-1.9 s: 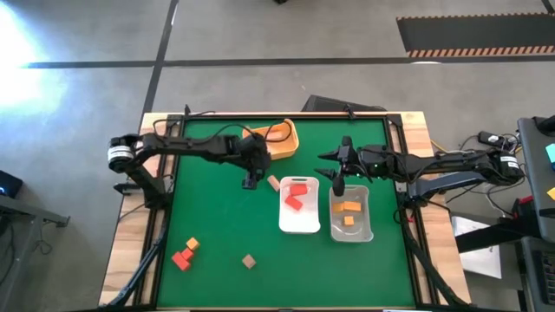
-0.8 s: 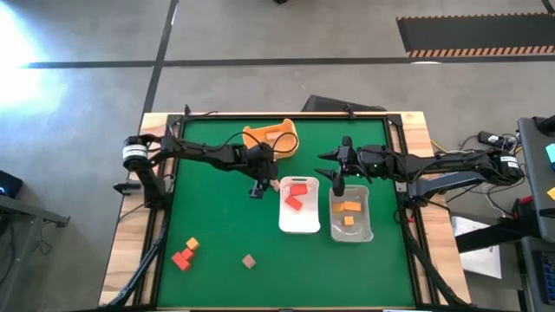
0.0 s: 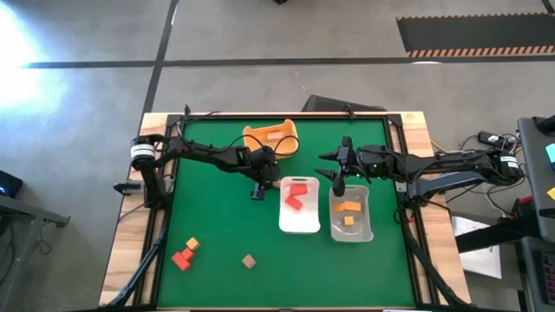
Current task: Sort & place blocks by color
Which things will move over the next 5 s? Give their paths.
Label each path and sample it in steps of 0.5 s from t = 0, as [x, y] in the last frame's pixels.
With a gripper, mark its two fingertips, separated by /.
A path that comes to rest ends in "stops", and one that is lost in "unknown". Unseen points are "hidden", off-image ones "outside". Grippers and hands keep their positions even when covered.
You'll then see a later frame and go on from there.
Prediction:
tan wooden cylinder block: [274, 183] [278, 174] [273, 143] [269, 148] [263, 150] [258, 151] stops
robot's left gripper: [276, 179]/[275, 185] [278, 171]/[277, 177] [271, 139]/[272, 146] [263, 133]/[265, 140] [263, 133]/[265, 141] [266, 133]/[269, 143] [253, 184]/[258, 194] [209, 231]/[216, 239] [199, 239]/[207, 247] [188, 239]/[199, 250] [190, 241]/[200, 251]
robot's right gripper: [315, 169]/[318, 158] [315, 169]/[318, 158] [315, 169]/[318, 158] [315, 170]/[318, 158] [315, 170]/[318, 158] [316, 171]/[318, 159] [316, 171]/[318, 159] [316, 171]/[318, 159] [316, 178]/[317, 165] [317, 184]/[317, 171] [317, 184]/[317, 171]

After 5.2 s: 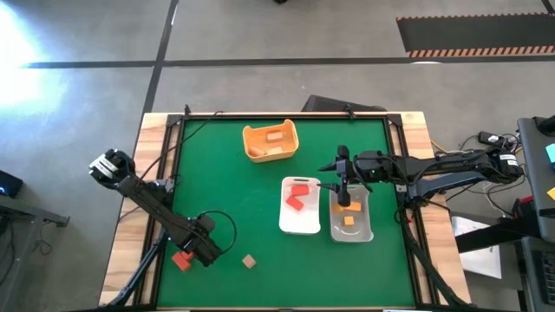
yellow-orange cube: hidden hidden [252, 231] [267, 221] [281, 212] [293, 205] [293, 205] [293, 204] [305, 204] [326, 206] [333, 208]
robot's left gripper: [191, 242]/[199, 251] [198, 245]/[202, 250] [251, 228]/[255, 235] [290, 207]/[291, 216] [294, 200]/[295, 209] [293, 201]/[294, 209] [293, 200]/[294, 208] [292, 198]/[294, 211] [279, 175]/[284, 193] [271, 158]/[278, 175] [271, 158]/[278, 174]
robot's right gripper: [317, 184]/[317, 171] [317, 184]/[317, 171] [316, 194]/[314, 180] [318, 212]/[316, 198] [302, 209]/[303, 198] [291, 209]/[292, 199] [292, 209]/[292, 204] [292, 210]/[292, 204] [297, 204]/[296, 196] [344, 215]/[344, 208] [364, 220]/[364, 214]

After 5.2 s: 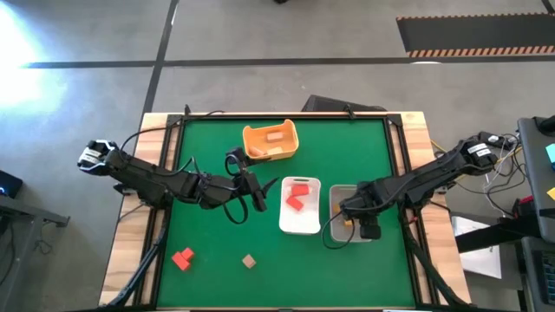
robot's left gripper: [271, 158]/[278, 174] [271, 158]/[278, 174] [272, 169]/[278, 186] [277, 186]/[280, 205] [277, 188]/[280, 206] [276, 188]/[279, 206] [277, 186]/[280, 204] [278, 196]/[281, 214] [284, 200]/[288, 218] [285, 202]/[289, 219] [276, 228]/[282, 242]
robot's right gripper: [364, 221]/[363, 214] [364, 223]/[363, 212] [354, 213]/[354, 202] [334, 200]/[335, 191] [315, 209]/[315, 204] [312, 215]/[312, 212] stops

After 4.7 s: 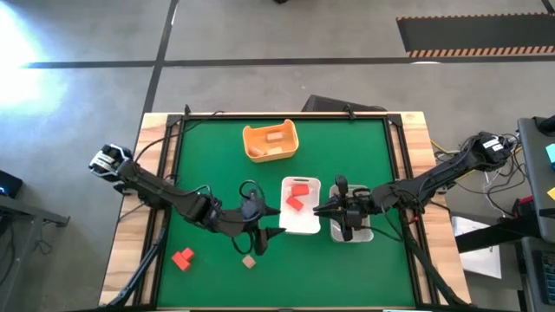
tan wooden cube: [249, 261] hidden hidden hidden hidden hidden [276, 205] hidden hidden hidden hidden
robot's left gripper: [282, 212]/[286, 228] [269, 239]/[274, 255] [253, 253]/[255, 270] [251, 253]/[249, 269] [250, 254]/[248, 266] [255, 256]/[254, 264] [270, 201]/[270, 210] [264, 131]/[267, 137] [258, 134]/[261, 140] stops
robot's right gripper: [314, 213]/[313, 211] [314, 213]/[314, 211] [314, 213]/[314, 211] [314, 213]/[314, 211] [314, 213]/[314, 211] [314, 213]/[314, 211] [322, 208]/[322, 205] [326, 206]/[325, 203] [322, 208]/[321, 206] stops

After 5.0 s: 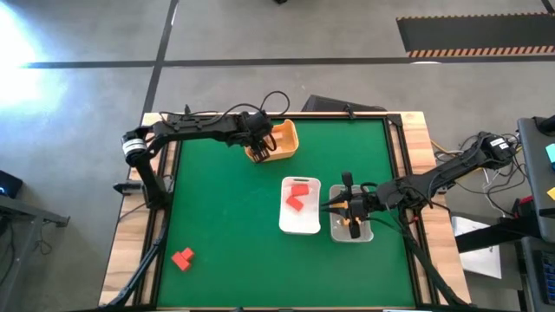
red cube: [187, 254] [187, 254] [187, 254] [187, 254] hidden hidden hidden hidden hidden [287, 218] [295, 197]
robot's left gripper: [258, 134]/[262, 142] [261, 136]/[265, 145] [269, 153]/[274, 163] [230, 225]/[238, 234] [186, 254]/[195, 261] [185, 252]/[195, 262] [184, 250]/[194, 260] [187, 253]/[191, 258] [236, 234]/[239, 240] [289, 207]/[290, 216] [295, 194]/[296, 201]

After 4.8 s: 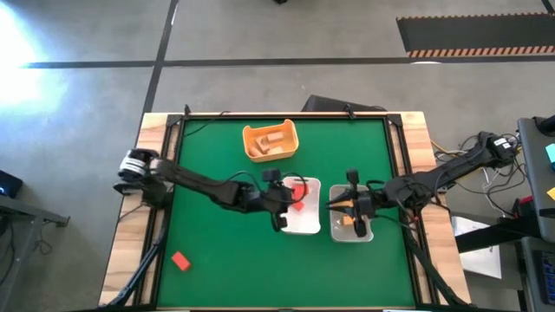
robot's left gripper: [295, 191]/[297, 198] [295, 194]/[296, 203] [291, 200]/[293, 213] [215, 253]/[222, 263] [180, 271]/[192, 274] [178, 269]/[191, 271] [172, 265]/[184, 267] [174, 252]/[186, 255] [188, 254]/[194, 264] [189, 237]/[188, 250] [192, 242]/[192, 248]

